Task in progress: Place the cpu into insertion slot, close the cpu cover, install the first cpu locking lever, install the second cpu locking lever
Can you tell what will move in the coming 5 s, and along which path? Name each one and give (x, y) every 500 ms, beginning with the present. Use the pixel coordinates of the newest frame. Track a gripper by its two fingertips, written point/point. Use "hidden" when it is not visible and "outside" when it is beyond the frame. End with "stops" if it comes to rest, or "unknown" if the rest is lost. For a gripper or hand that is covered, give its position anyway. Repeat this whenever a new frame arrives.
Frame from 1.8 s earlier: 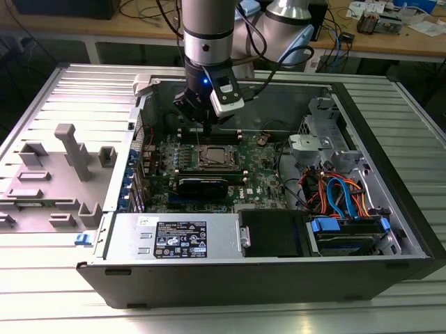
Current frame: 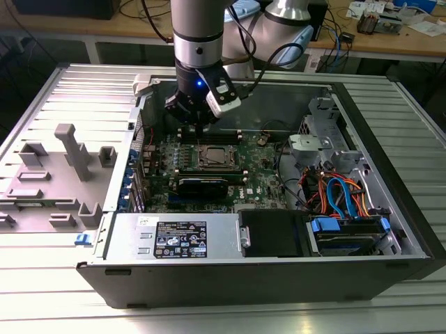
gripper: (198, 135)/(198, 135) (198, 135)/(198, 135) (195, 135)/(194, 135) (191, 135)/(191, 135) (191, 135)/(190, 135) (191, 135)/(190, 135) (191, 135)/(190, 135) (189, 135)/(189, 135) (189, 133)/(189, 133) (190, 131)/(189, 131) (190, 130)/(189, 130)

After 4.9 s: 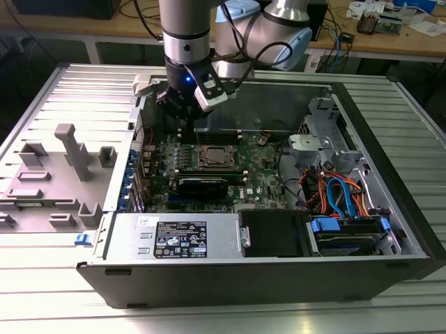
metal CPU locking lever: (197, 135) (198, 135) (199, 135) (203, 136) (207, 137) (211, 138) stops
gripper: (190, 130)/(189, 130) (190, 129)/(190, 129) (196, 128)/(196, 128) (198, 130)/(198, 130) (199, 132)/(199, 132) (200, 133)/(200, 133) (201, 133)/(201, 133) (202, 134)/(202, 134) (204, 135)/(203, 135) stops

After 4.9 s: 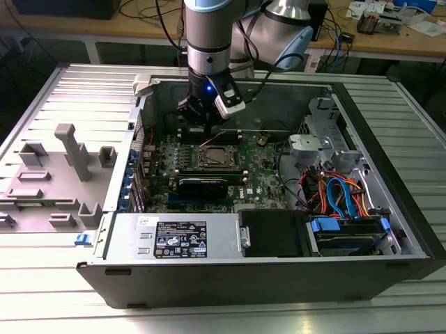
gripper: (207, 135)/(206, 135) (207, 136)/(207, 136) (209, 136)/(209, 136) (211, 137)/(210, 137) (212, 137)/(212, 137) (214, 137)/(214, 137) (216, 137)/(216, 137) (219, 138)/(218, 138) stops

